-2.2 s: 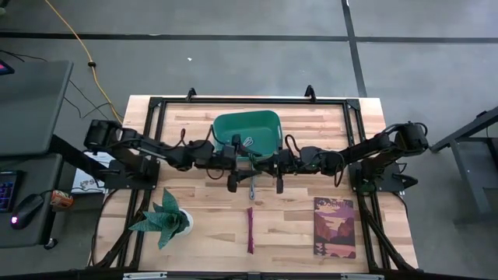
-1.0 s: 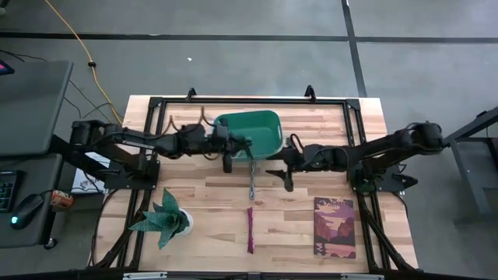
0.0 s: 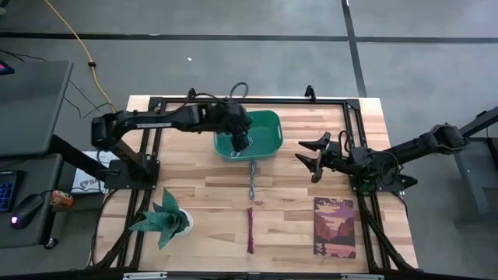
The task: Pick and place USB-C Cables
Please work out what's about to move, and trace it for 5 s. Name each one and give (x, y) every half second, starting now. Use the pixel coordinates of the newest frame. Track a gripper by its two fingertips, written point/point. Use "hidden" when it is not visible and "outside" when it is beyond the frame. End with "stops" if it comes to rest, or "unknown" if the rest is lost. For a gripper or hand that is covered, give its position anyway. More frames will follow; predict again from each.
robot's left gripper: (249, 127)/(249, 127) (257, 135)/(257, 135) (254, 143)/(254, 143) (253, 145)/(253, 146) (252, 142)/(254, 147) (256, 130)/(260, 139) (245, 137)/(247, 147) (215, 155)/(214, 165) stops
robot's right gripper: (295, 154)/(298, 143) (295, 155)/(298, 144) (295, 155)/(298, 144) (295, 155)/(297, 144) (294, 155)/(297, 145) (294, 155)/(297, 145) (294, 155)/(297, 145) (294, 157)/(297, 146) (294, 164)/(295, 153) (292, 170)/(291, 159) (286, 180)/(284, 167)

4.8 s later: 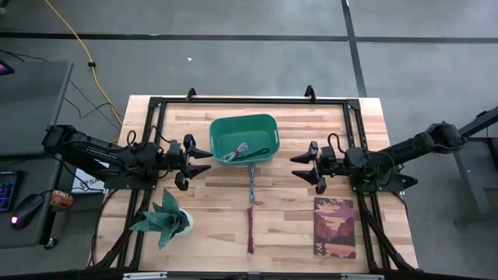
gray coiled cable: (252, 183) (252, 183) (252, 183) (252, 183) (252, 183) (252, 184) (275, 194) (270, 189) (260, 173) (246, 163) (238, 161)
robot's left gripper: (213, 156)/(211, 166) (213, 156)/(211, 166) (213, 156)/(211, 167) (213, 158)/(212, 168) (213, 157)/(212, 167) (213, 157)/(212, 167) (213, 157)/(212, 167) (213, 158)/(211, 168) (213, 160)/(211, 171) (216, 155)/(216, 166) (227, 157)/(227, 169)
robot's right gripper: (292, 172)/(290, 161) (267, 182)/(270, 171) (252, 191)/(261, 185) (245, 187)/(255, 181) (246, 186)/(255, 182) (253, 185)/(254, 185) (278, 196)/(278, 196) (268, 192)/(268, 192) (259, 174)/(259, 173) (256, 164)/(256, 164) (245, 169)/(245, 169)

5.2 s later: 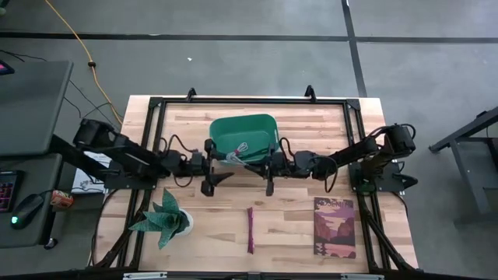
gray coiled cable: (237, 161) (237, 165) (236, 169) (236, 171) (235, 168) (229, 162) (223, 156) (223, 155) hidden hidden hidden
robot's left gripper: (234, 158)/(234, 173) (240, 159)/(239, 176) (243, 160)/(242, 176) (241, 164)/(241, 173) (241, 167)/(241, 168) (240, 166)/(240, 166) (224, 153)/(224, 153) (225, 152)/(225, 152) (242, 135)/(242, 135) (249, 140)/(249, 140) (244, 148)/(244, 148)
robot's right gripper: (245, 166)/(245, 166) (245, 171)/(245, 170) (241, 178)/(241, 177) (239, 175)/(239, 175) (240, 174)/(240, 172) (247, 170)/(249, 161) (282, 163)/(283, 154) stops

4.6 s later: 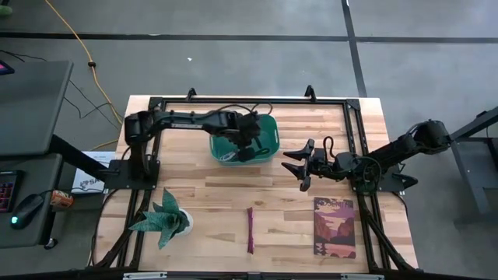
robot's left gripper: (249, 142)/(249, 142) (244, 148)/(244, 148) (243, 145)/(244, 149) (244, 134)/(247, 143) (243, 137)/(245, 147) (225, 158)/(225, 168) (224, 156)/(224, 166) (238, 178)/(236, 189) (253, 217)/(246, 224) (254, 226)/(245, 229) (251, 226)/(247, 228)

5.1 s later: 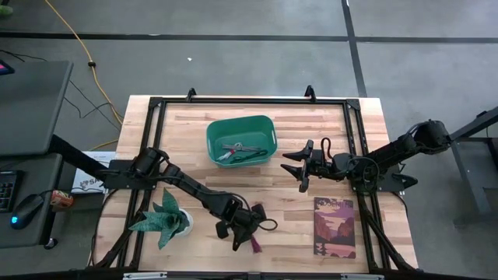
magenta coiled cable: (250, 232) (251, 226) (235, 198) (220, 170) (213, 150) (226, 138) (243, 135) (242, 148) (241, 152) stops
robot's left gripper: (250, 227)/(249, 227) (249, 223)/(249, 223) (243, 200)/(243, 200) (214, 157)/(214, 157) (213, 157)/(213, 157) (226, 134)/(226, 134) (238, 142)/(238, 142) (239, 153)/(239, 153) (238, 152)/(239, 155) (244, 142)/(247, 150) (240, 138)/(241, 146)

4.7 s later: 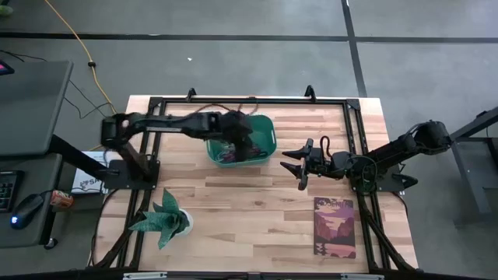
robot's left gripper: (248, 135)/(250, 143) (224, 147)/(223, 156) (202, 153)/(201, 162) stops
robot's right gripper: (280, 163)/(282, 154) (280, 163)/(282, 154) (280, 163)/(282, 154) (280, 163)/(282, 154) (298, 153)/(300, 144) (317, 148)/(318, 140) (317, 141)/(317, 140) (312, 149)/(312, 149) (314, 156)/(314, 156) (313, 163)/(313, 163) (313, 167)/(313, 167)

